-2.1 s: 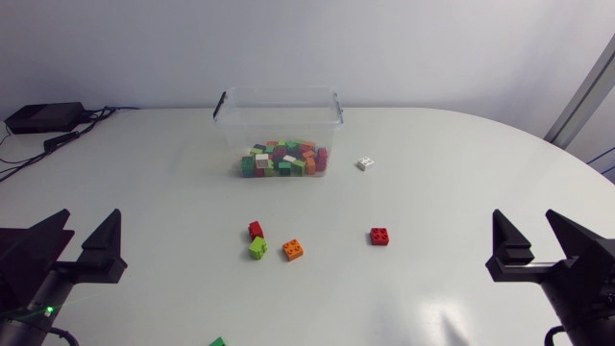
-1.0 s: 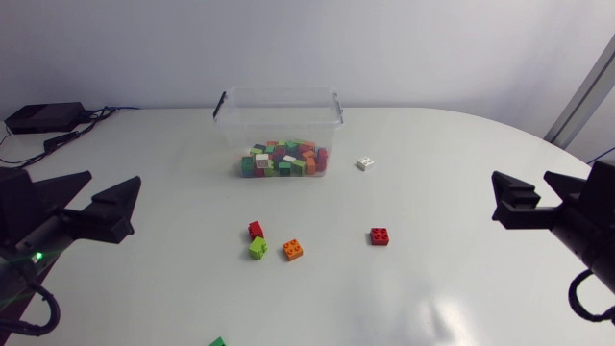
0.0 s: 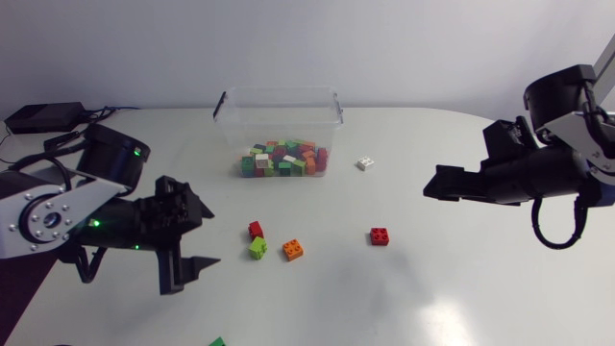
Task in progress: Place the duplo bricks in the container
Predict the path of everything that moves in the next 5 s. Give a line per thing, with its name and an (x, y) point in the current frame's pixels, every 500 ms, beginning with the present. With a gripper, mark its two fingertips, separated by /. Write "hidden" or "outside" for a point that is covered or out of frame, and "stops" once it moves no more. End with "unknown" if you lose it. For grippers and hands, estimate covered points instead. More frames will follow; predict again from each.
dark green duplo brick: (218, 344) (218, 344) (219, 344) (220, 342) (225, 330) (230, 319) (234, 312) (235, 311) (235, 310) (241, 238) (250, 144)
robot's left gripper: (214, 221)/(219, 268) (225, 296)/outside (233, 334)/outside (233, 343)/outside (235, 339)/outside (254, 255)/(245, 279) (237, 272)/(231, 309) (229, 301)/(230, 340) (234, 308)/(234, 327) (241, 240)/(245, 255) (251, 150)/(260, 161)
robot's right gripper: (419, 197)/(459, 201) (397, 217)/(434, 214) (391, 213)/(428, 208) (387, 216)/(423, 210) (380, 222)/(415, 213) (359, 233)/(397, 228) (358, 233)/(397, 228) (358, 231)/(397, 226) (358, 231)/(397, 226) (358, 237)/(397, 233) (365, 244)/(399, 242)

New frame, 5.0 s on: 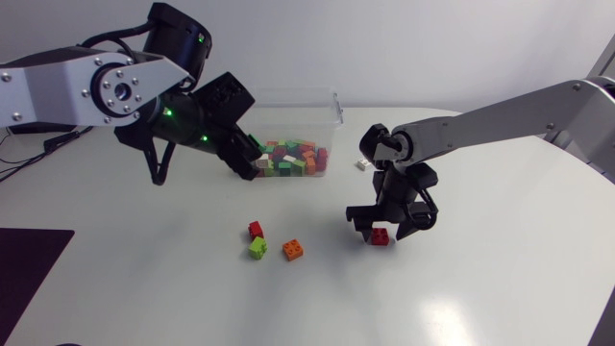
dark green duplo brick: (250, 144) (246, 106) hidden hidden (253, 148) stops
red duplo brick: (380, 236) (380, 236) (366, 200) (344, 155) (322, 115) (309, 95) (307, 107) (314, 141) stops
robot's left gripper: (251, 150)/(260, 161) (245, 112)/(256, 120) (252, 99)/(262, 105) (230, 93)/(256, 105) (201, 117)/(226, 144) (206, 163)/(224, 195) (216, 197)/(227, 235) (234, 215)/(240, 252) (247, 217)/(253, 252) (253, 217)/(260, 245) (258, 222)/(260, 232)
robot's right gripper: (365, 244)/(399, 242) (371, 236)/(386, 235) (362, 198)/(375, 197) (335, 128)/(349, 128) (312, 106)/(325, 106) (299, 98)/(312, 97) (291, 97)/(311, 94) (305, 61)/(350, 57) (335, 101)/(381, 95) (350, 142)/(391, 136) (362, 167)/(396, 164)

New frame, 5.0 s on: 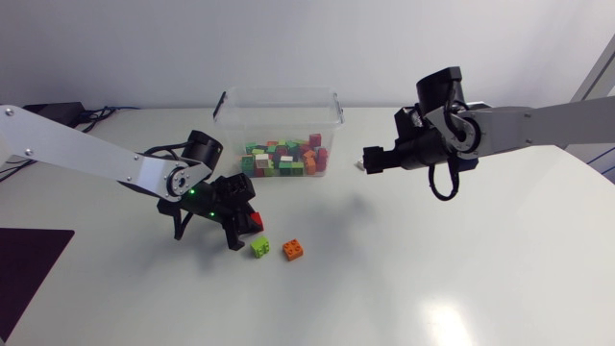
red duplo brick: (255, 222) (247, 199) (245, 151) (242, 115) (244, 96) (246, 121) (248, 146) (248, 151) (248, 151) (248, 151) hidden
white duplo brick: (365, 163) (365, 163) hidden hidden (375, 134) hidden hidden hidden hidden (292, 136) hidden
lime green duplo brick: (259, 247) (259, 247) (259, 247) (259, 247) (259, 247) (259, 247) (259, 247) (259, 247) (259, 247) (259, 247) (254, 235)
robot's left gripper: (258, 222)/(260, 232) (249, 199)/(253, 211) (247, 152)/(252, 163) (240, 116)/(247, 126) (243, 97)/(251, 105) (231, 73)/(250, 82) (202, 88)/(232, 112) (208, 156)/(227, 188) (240, 205)/(257, 239) (249, 232)/(264, 258) (255, 248)/(261, 259)
robot's right gripper: (362, 167)/(396, 164) (362, 170)/(389, 161) (358, 170)/(381, 159) (359, 170)/(368, 166) (371, 141)/(381, 137) (326, 128)/(337, 122) (291, 99)/(302, 94) (280, 103)/(291, 98) (282, 100)/(314, 87) (312, 136)/(348, 118) (308, 204)/(339, 180)

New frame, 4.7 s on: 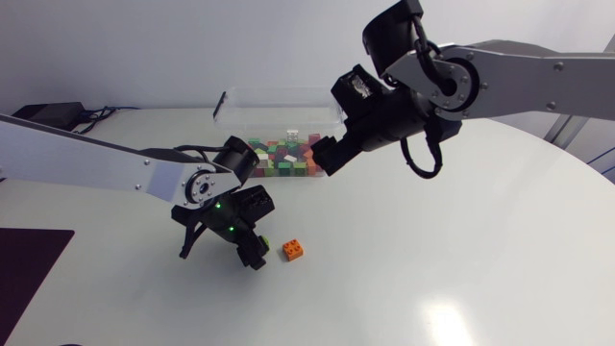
lime green duplo brick: (259, 246) (250, 228) (228, 185) (210, 133) (219, 121) (240, 133) (261, 145) (267, 151) (263, 153) stops
orange duplo brick: (292, 250) (292, 250) (292, 250) (292, 250) (296, 224) (302, 180) (309, 136) hidden hidden hidden (300, 151)
robot's left gripper: (252, 240)/(263, 260) (253, 247)/(259, 256) (225, 196)/(231, 203) (205, 140)/(212, 146) (205, 108)/(214, 113) (228, 98)/(236, 102) (250, 90)/(260, 94) (239, 95)/(267, 108) (210, 92)/(241, 110) (204, 103)/(236, 123) (180, 103)/(213, 124)
robot's right gripper: (312, 165)/(345, 143) (299, 231)/(331, 207) (278, 260)/(310, 238) (281, 262)/(306, 245) (287, 258)/(300, 250) (305, 200)/(318, 195) (307, 144)/(322, 141) (298, 85)/(313, 83) (286, 73)/(300, 71) (280, 75)/(296, 72) (289, 84)/(323, 74)

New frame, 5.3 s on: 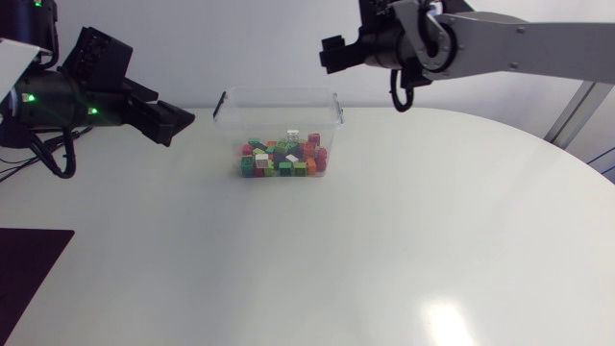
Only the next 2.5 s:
robot's left gripper: (160, 101)/(198, 124) (122, 105)/(167, 129) (77, 129)/(131, 150) (57, 159)/(116, 174) (70, 198)/(126, 206) unknown
robot's right gripper: (330, 56)/(372, 46) (408, 73)/(461, 60) (465, 100)/(530, 85) (509, 143)/(582, 132) (492, 194)/(553, 190) unknown

